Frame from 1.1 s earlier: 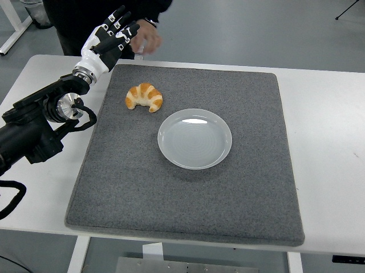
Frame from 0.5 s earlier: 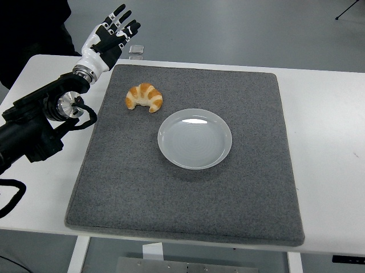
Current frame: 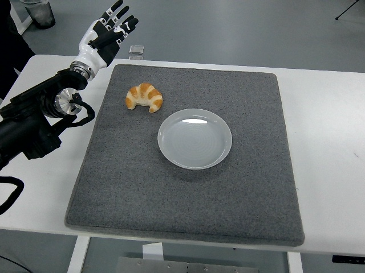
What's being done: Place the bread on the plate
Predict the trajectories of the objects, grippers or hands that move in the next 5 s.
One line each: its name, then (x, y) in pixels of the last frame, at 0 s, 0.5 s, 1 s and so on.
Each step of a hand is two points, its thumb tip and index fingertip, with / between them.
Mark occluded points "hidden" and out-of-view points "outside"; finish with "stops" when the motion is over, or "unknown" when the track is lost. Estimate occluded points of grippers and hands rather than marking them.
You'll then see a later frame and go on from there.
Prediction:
croissant: (144, 97) (144, 97) (144, 97) (144, 97) (144, 97) (144, 97) (146, 96) (149, 97) (149, 94) (141, 77) (122, 49)
black and white robot hand: (137, 19)/(122, 1) (117, 0)/(95, 0) (137, 23)/(131, 6) (133, 76)/(143, 36) (144, 105)/(154, 67) (143, 107)/(150, 70) (153, 107)/(159, 72) (160, 107)/(165, 77) (160, 98)/(165, 82) (152, 79)/(155, 66) (133, 51)/(136, 38)

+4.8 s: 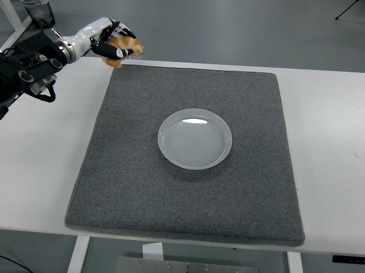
croissant: (122, 49) hidden (206, 85) (196, 114) (192, 127) (191, 126) (191, 131) stops
black and white robot hand: (133, 51)/(136, 38) outside (217, 94)/(230, 80) (205, 122)/(216, 109) (201, 134)/(211, 122) (200, 132)/(210, 119) (198, 137)/(211, 118) (202, 132)/(218, 92) (201, 68)/(209, 20) (170, 10)/(166, 1) (137, 3)/(122, 0)

